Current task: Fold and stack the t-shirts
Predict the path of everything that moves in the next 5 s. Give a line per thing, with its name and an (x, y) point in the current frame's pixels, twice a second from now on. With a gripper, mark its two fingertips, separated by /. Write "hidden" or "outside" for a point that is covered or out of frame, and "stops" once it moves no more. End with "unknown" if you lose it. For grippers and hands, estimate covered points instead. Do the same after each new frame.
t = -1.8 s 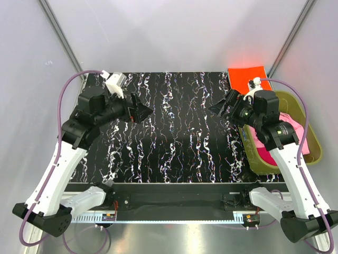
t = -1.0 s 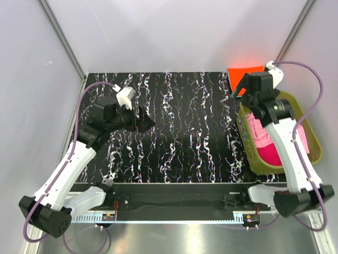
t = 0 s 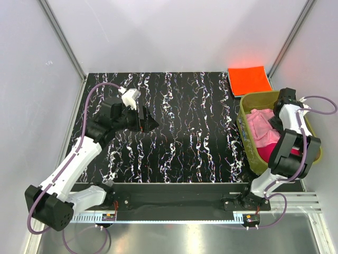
pink t-shirt: (276, 131) (270, 125) (259, 84) (218, 96) (166, 138) (168, 138) (169, 138) (169, 138) (170, 104) (174, 86) (176, 97)
robot's left gripper: (145, 122)/(159, 124) (145, 124)/(159, 126) (142, 123)/(157, 126) (136, 122)/(152, 123) (126, 125)/(142, 121) (124, 135)/(135, 126) (127, 137)/(137, 129) (132, 131)/(133, 130) (131, 97)/(131, 97) (97, 62)/(97, 62) (115, 70)/(115, 70)
robot's right gripper: (275, 129)/(282, 136) (285, 117)/(286, 117) (285, 77)/(286, 77) (212, 43)/(212, 44) (191, 125)/(199, 129) (197, 107)/(207, 111) (203, 109)/(211, 111) (205, 114)/(211, 115) (214, 100)/(214, 100) (249, 64)/(249, 64) (227, 70)/(227, 70)

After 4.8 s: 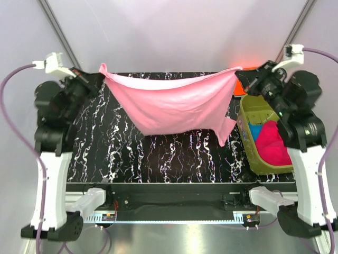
pink t-shirt: (175, 104) (177, 84) (167, 81) (143, 112) (150, 132) (166, 140) (167, 143) (168, 134) (168, 125) (166, 122) (166, 122)
robot's left gripper: (104, 72)/(104, 72) (128, 57)/(128, 57) (82, 35)/(82, 35) (35, 60)/(35, 60) (125, 49)/(125, 49) (161, 75)/(168, 75) (141, 101)/(147, 100) (140, 131)/(143, 130) (148, 101)/(152, 99) (138, 108)/(146, 105) (126, 147)/(135, 140)
robot's right gripper: (236, 71)/(236, 71) (222, 54)/(222, 54) (249, 55)/(249, 55) (241, 81)/(241, 81) (218, 104)/(218, 104) (222, 114)/(222, 114) (224, 116)/(224, 116) (225, 121)/(225, 121) (219, 122)/(219, 122) (217, 123)/(217, 123) (220, 124)/(220, 124)

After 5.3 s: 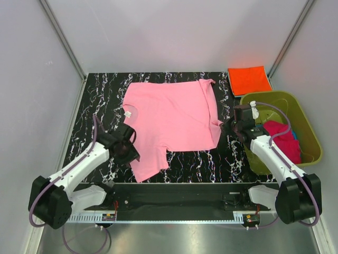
pink t-shirt: (166, 122) (166, 122) (166, 122) (167, 121) (165, 103) (154, 120) (150, 102) (149, 73) (151, 67) (161, 105) (161, 116)
robot's left gripper: (130, 166)/(138, 160) (134, 180)/(139, 176) (137, 182)/(139, 181) (137, 166)/(137, 166) (98, 89)/(98, 89) (83, 93)/(83, 93) (60, 75)/(60, 75) (80, 22)/(80, 22) (68, 34)/(68, 34) (106, 131)/(106, 131) (102, 145)/(102, 145)
robot's right gripper: (221, 126)/(221, 126) (221, 125)/(221, 125) (221, 125)/(221, 125) (222, 125)/(222, 125) (227, 93)/(227, 93) (237, 107)/(237, 107) (254, 89)/(254, 89) (217, 38)/(217, 38) (229, 52)/(229, 52) (218, 121)/(218, 121) (215, 139)/(215, 139)

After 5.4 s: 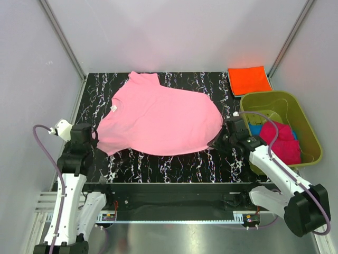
robot's left gripper: (88, 141)/(88, 141) (91, 137)/(91, 137) (104, 126)/(104, 126) (105, 113)/(105, 113) (108, 102)/(108, 102) (111, 104)/(111, 104) (108, 104)/(108, 104) (108, 103)/(108, 103) (105, 103)/(107, 102) (108, 117)/(110, 116) (103, 131)/(104, 130)
robot's right gripper: (209, 145)/(209, 145) (212, 154)/(212, 154) (216, 153)/(216, 153) (215, 150)/(215, 150) (215, 148)/(215, 148) (216, 145)/(216, 145) (216, 141)/(216, 141) (215, 136)/(218, 137) (214, 133)/(215, 134) (204, 141)/(205, 141) (209, 149)/(209, 149)

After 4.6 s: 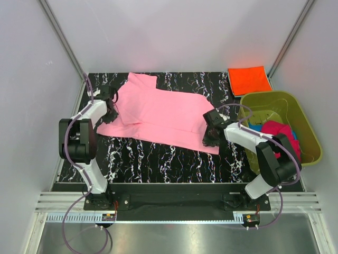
robot's left gripper: (109, 122)/(111, 121) (100, 137)/(101, 136) (104, 129)/(106, 127) (112, 135)/(113, 133) (102, 139)/(104, 137) (110, 118)/(118, 113) (119, 120)/(125, 116) (124, 119)/(129, 116) (123, 120)/(128, 117) (126, 116)/(126, 116) (136, 112)/(136, 112)
robot's right gripper: (205, 145)/(205, 145) (212, 152)/(212, 152) (212, 149)/(213, 149) (196, 146)/(196, 146) (204, 154)/(204, 154) (202, 146)/(203, 146) stops

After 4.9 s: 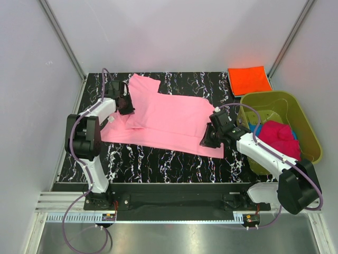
robot's left gripper: (134, 112)/(134, 112) (140, 108)/(140, 108) (144, 109)/(146, 108) (127, 109)/(134, 107) (130, 120)/(137, 118) (141, 114)/(142, 114) (150, 109)/(152, 109) (108, 119)/(109, 119) (112, 126)/(112, 126) stops
robot's right gripper: (201, 144)/(202, 144) (201, 144)/(202, 144) (201, 144)/(202, 144) (201, 144)/(202, 144) (201, 142)/(202, 143) (201, 143)/(203, 143) (200, 142)/(202, 142) (161, 106)/(165, 107) (137, 115)/(143, 113) (134, 117)/(139, 115) (142, 115)/(142, 115)

